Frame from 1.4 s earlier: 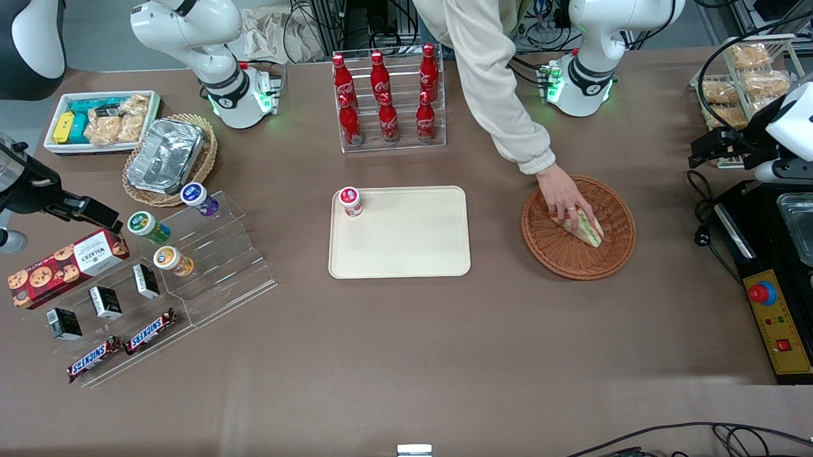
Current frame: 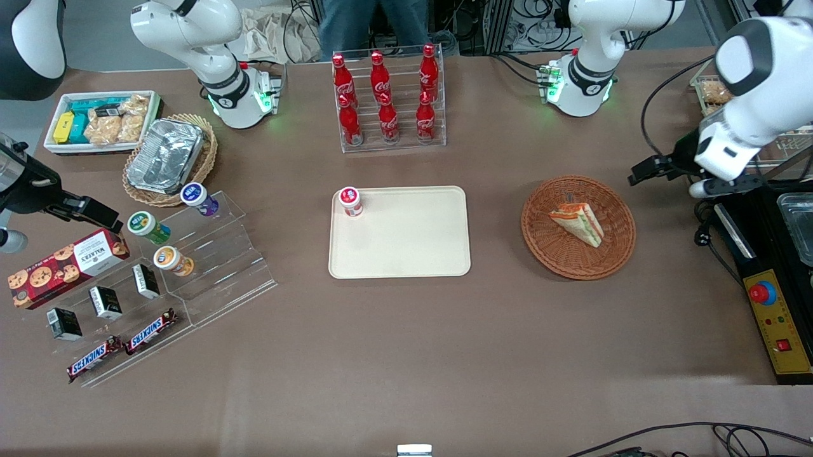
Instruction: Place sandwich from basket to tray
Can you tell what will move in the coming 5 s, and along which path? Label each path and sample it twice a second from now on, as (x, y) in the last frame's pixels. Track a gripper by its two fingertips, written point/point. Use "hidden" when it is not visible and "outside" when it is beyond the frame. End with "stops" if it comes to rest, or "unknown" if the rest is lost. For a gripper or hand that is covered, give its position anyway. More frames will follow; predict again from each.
wrapped triangular sandwich: (578, 223) (578, 223) (578, 223) (578, 223) (579, 221) (581, 217) (633, 193) (664, 180) (632, 179) (573, 190) (521, 209)
gripper: (632, 182)/(665, 178) (606, 192)/(632, 174) (592, 214)/(613, 191) (580, 223)/(600, 199) (575, 228)/(591, 206) (583, 217)/(589, 210) (637, 196)/(641, 191) (680, 172)/(685, 168) (639, 169)/(645, 166) (559, 179)/(566, 178) (481, 212)/(488, 213)

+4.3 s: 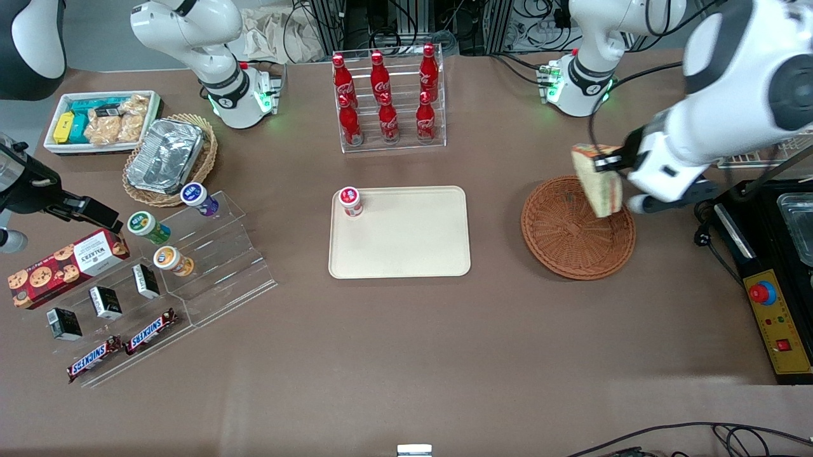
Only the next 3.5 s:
wrapped triangular sandwich: (598, 180) (546, 200) (494, 219) (442, 238) stops
gripper: (603, 168)/(610, 166) (515, 195)/(522, 195) (457, 219)/(462, 220) (442, 227)/(447, 228) (449, 229)/(473, 230) (577, 210)/(619, 209) (654, 195)/(695, 187) (698, 189)/(742, 181)

